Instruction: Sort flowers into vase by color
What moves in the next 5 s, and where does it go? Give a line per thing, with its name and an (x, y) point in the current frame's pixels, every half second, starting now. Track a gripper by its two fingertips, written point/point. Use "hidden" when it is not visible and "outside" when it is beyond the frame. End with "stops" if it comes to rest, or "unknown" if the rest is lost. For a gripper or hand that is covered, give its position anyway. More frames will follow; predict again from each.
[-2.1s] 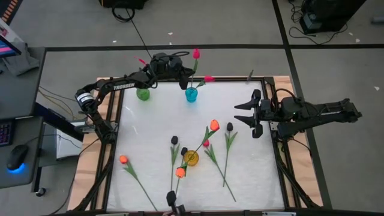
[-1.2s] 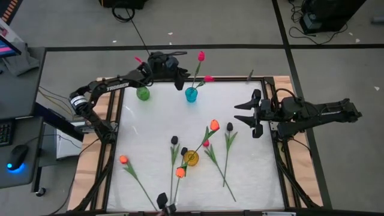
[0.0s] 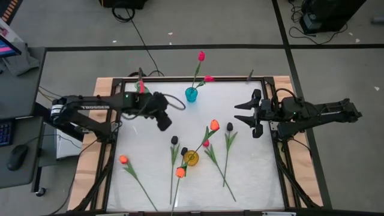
robot's left gripper: (164, 110)/(167, 115) (154, 121)/(159, 125) (153, 135)/(157, 139) (149, 151)/(152, 154) (136, 163)/(137, 168) (131, 164)/(128, 170) (134, 166)/(130, 171) (134, 169)/(130, 174) (134, 169)/(130, 174) (135, 168)/(131, 172) (133, 170)/(133, 170)

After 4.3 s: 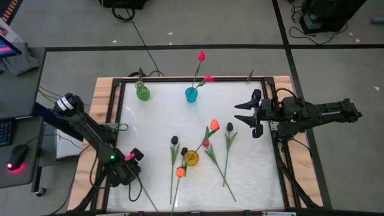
orange tulip: (137, 179) (139, 175) (141, 171) (143, 163) (144, 151) (145, 139) (148, 129) (154, 120) (159, 112) (163, 113) (169, 107)
robot's left gripper: (135, 168)/(130, 173) (134, 169)/(132, 171) (134, 168)/(134, 168) (137, 164)/(137, 165) (136, 150)/(136, 151) (137, 132)/(137, 132) (143, 113)/(143, 113) (146, 103)/(146, 103) (154, 103)/(154, 103) (158, 105)/(158, 105) (160, 99)/(160, 99)

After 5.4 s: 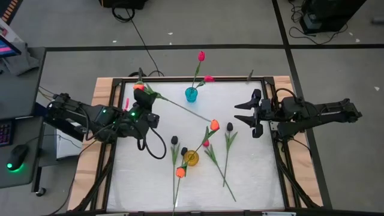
orange tulip: (167, 100) (161, 95) (163, 92) (165, 88) (167, 88) (172, 92) (177, 95) (179, 95) stops
robot's left gripper: (156, 93)/(156, 93) (152, 88)/(152, 89) (152, 79)/(152, 80) (156, 81)/(156, 82) (157, 81)/(157, 82) (163, 84)/(163, 84) (169, 83)/(168, 84) (172, 83)/(172, 83) stops
robot's right gripper: (234, 116)/(234, 107) (234, 116)/(234, 107) (235, 114)/(235, 105) (238, 105)/(239, 94) (216, 77)/(222, 70) (192, 84)/(193, 77) (182, 89)/(182, 83) (180, 93)/(179, 87) (178, 96)/(177, 90) (179, 91)/(178, 86) (179, 90)/(178, 86)

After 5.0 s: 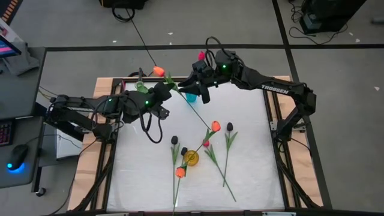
orange tulip: (181, 94) (181, 94) (181, 94) (181, 93) (181, 92) (183, 88) (188, 78) (203, 71) (221, 73) (239, 76) (246, 91)
robot's left gripper: (173, 84)/(173, 84) (174, 85)/(174, 85) (174, 85)/(174, 85) (175, 83)/(174, 83) (174, 73)/(173, 77) (168, 63)/(168, 69) (151, 53)/(155, 61) (147, 69)/(152, 80) (149, 94)/(152, 104) (152, 108)/(155, 117) (153, 112)/(156, 121)
robot's right gripper: (179, 90)/(178, 86) (177, 94)/(176, 89) (177, 93)/(176, 91) (177, 92)/(177, 91) (177, 92)/(177, 92) (179, 85)/(179, 85) (184, 80)/(184, 79) (205, 69)/(205, 68) (222, 76)/(222, 76) (236, 79)/(236, 78) (244, 92)/(244, 91)

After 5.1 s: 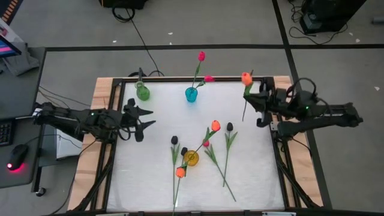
orange tulip: (247, 94) (242, 119) (226, 133) (211, 139) (204, 141) (199, 142) (196, 142) (194, 143) (191, 145) (189, 148) (187, 149)
robot's right gripper: (243, 96)/(244, 95) (241, 118)/(241, 117) (224, 132)/(224, 132) (209, 140)/(209, 139) (203, 140)/(203, 139) (198, 139)/(198, 138) (196, 140)/(196, 139) (194, 139)/(194, 138) (190, 142)/(190, 141) (187, 147)/(188, 145) (186, 150)/(186, 147)

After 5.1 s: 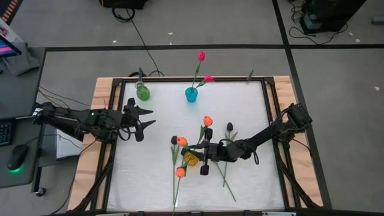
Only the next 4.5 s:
robot's right gripper: (186, 150)/(186, 147) (186, 155)/(187, 147) (194, 157)/(195, 149) (215, 146)/(218, 139) (230, 136)/(234, 132) (229, 128)/(234, 127) (229, 141)/(235, 141) (224, 144)/(229, 144) (227, 141)/(230, 141) (228, 139)/(228, 139)

